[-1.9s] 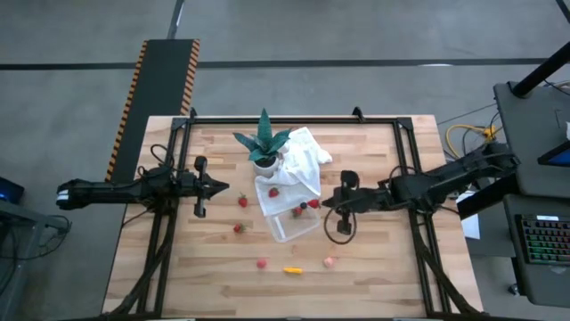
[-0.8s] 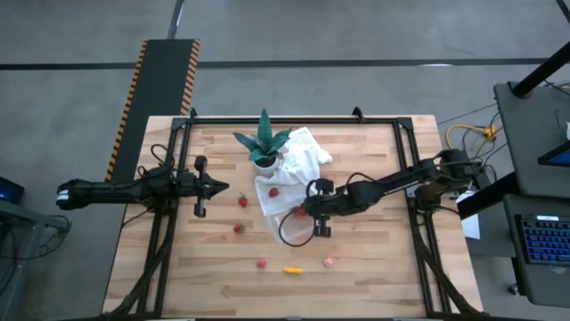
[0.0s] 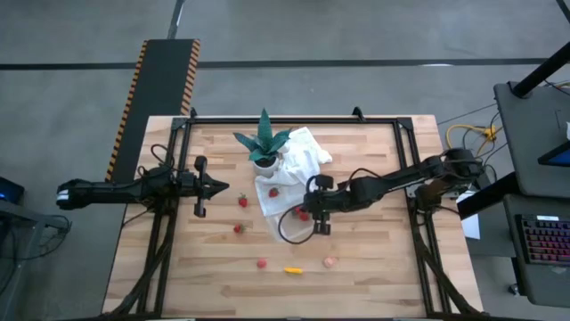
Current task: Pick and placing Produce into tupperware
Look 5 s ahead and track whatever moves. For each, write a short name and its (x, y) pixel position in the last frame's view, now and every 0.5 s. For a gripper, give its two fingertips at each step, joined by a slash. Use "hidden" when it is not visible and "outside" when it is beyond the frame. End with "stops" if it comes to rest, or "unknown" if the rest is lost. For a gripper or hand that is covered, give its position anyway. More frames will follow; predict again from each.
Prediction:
robot's right gripper: (308, 210)/(309, 203) (339, 204)/(340, 198) (353, 238)/(352, 231) (340, 263)/(336, 248) (331, 261)/(331, 246) (330, 262)/(330, 247) (328, 267)/(329, 253) (327, 270)/(329, 256) (328, 270)/(329, 256) (327, 268)/(329, 255) (328, 264)/(328, 259)

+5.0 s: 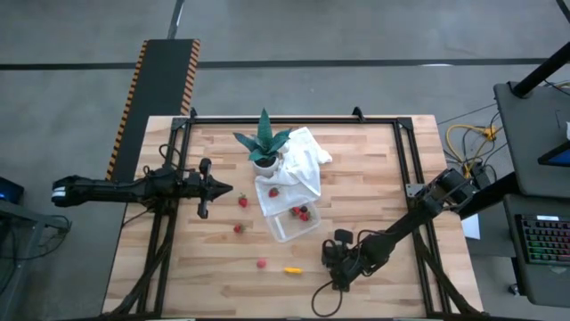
robot's right gripper: (328, 264)/(328, 259) (322, 261)/(323, 257) (305, 225)/(305, 221) (302, 206)/(302, 203) (303, 209)/(303, 206) (302, 211)/(302, 207) (301, 212)/(301, 208) (299, 214)/(300, 205) (298, 217)/(298, 206) (321, 223)/(319, 212) (341, 209)/(340, 199)

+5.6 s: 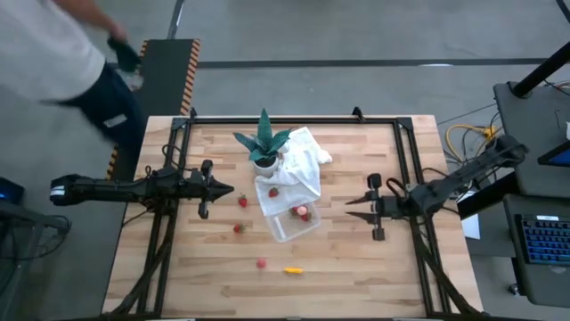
robot's left gripper: (234, 189)/(234, 189) (234, 178)/(234, 180) (255, 167)/(257, 179) (257, 179)/(258, 189) (241, 182)/(244, 191) (239, 185)/(242, 193) (241, 187)/(244, 195) (243, 186)/(246, 194) (244, 185)/(247, 193) (245, 187)/(250, 192) (246, 191)/(252, 196)
robot's right gripper: (346, 211)/(346, 204) (338, 191)/(340, 181) (336, 177)/(340, 167) (337, 169)/(341, 159) stops

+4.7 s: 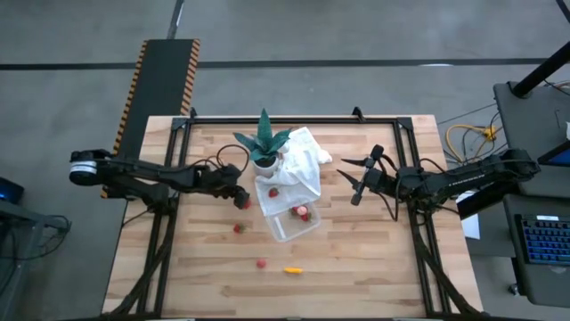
robot's left gripper: (246, 188)/(251, 193) (247, 190)/(252, 195) (246, 192)/(252, 197) (246, 193)/(252, 198) (247, 195)/(251, 201) (239, 195)/(242, 203) (234, 196)/(235, 205) (234, 198)/(236, 207) (235, 198)/(236, 207) (236, 203)/(236, 205) (238, 204)/(238, 204)

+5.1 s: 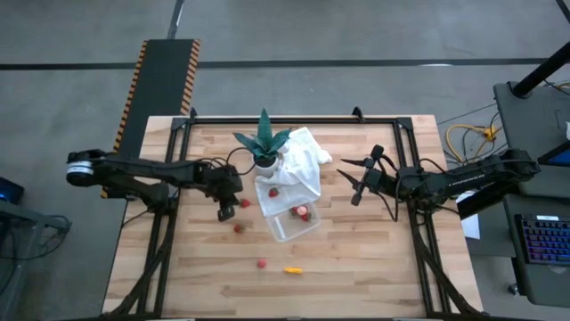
red strawberry: (244, 203) (259, 200) (270, 209) (277, 214) (278, 217) (279, 218) (279, 221) stops
robot's left gripper: (240, 202)/(240, 202) (254, 197)/(254, 197) (268, 206)/(268, 206) (273, 211)/(273, 211) (275, 215)/(275, 215) (275, 215)/(275, 215) (278, 210)/(277, 215) (280, 186)/(280, 191) stops

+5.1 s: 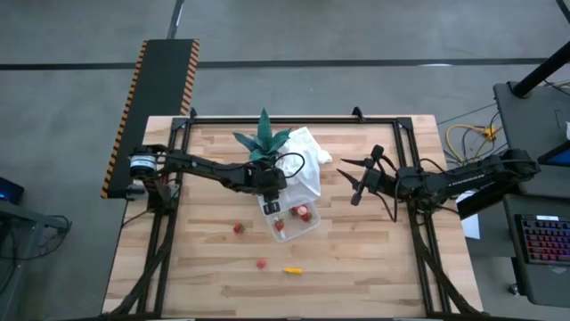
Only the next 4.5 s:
red strawberry: hidden hidden hidden hidden hidden hidden (288, 216) (288, 217) (295, 222) (299, 226)
robot's left gripper: (280, 185)/(281, 190) (280, 188)/(281, 190) (279, 193)/(279, 193) (278, 188)/(278, 188) (284, 193)/(284, 193) (292, 209)/(292, 209) (293, 214)/(293, 214) (292, 214)/(292, 214) (293, 212)/(292, 216) (266, 209)/(265, 214)

